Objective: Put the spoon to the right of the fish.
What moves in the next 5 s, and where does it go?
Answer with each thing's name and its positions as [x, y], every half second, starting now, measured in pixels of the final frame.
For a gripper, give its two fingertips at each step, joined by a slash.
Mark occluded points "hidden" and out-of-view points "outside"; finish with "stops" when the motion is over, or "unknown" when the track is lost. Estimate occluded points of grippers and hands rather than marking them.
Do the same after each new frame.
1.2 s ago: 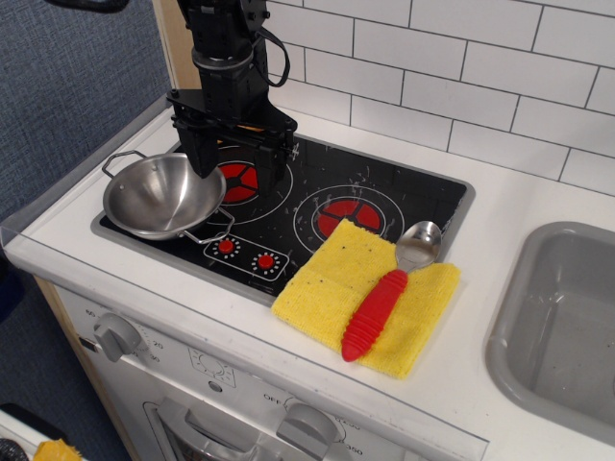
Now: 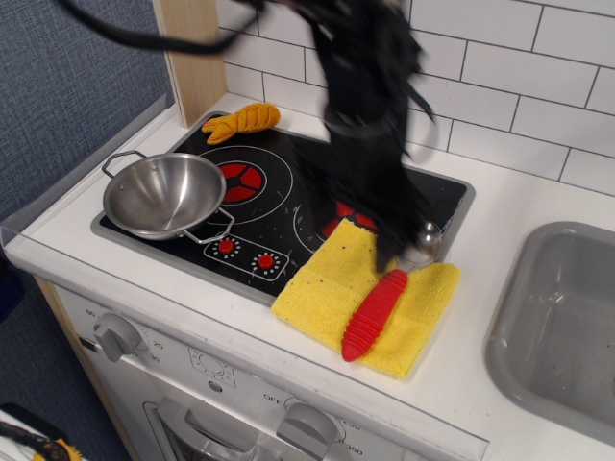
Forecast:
red-handled spoon: [390, 290] [390, 290] [390, 290] [387, 288] [371, 256] [340, 224] [309, 191] [284, 164] stops
black gripper: [318, 245]/[383, 271] [336, 265]/[399, 299] [354, 285]/[414, 327] [365, 294]/[397, 315] [356, 259]/[385, 274] [326, 227]/[354, 239] [296, 195]/[324, 204] [272, 169]/[298, 176] [267, 164]/[300, 173] [258, 152]/[307, 165] [253, 144]/[311, 160]

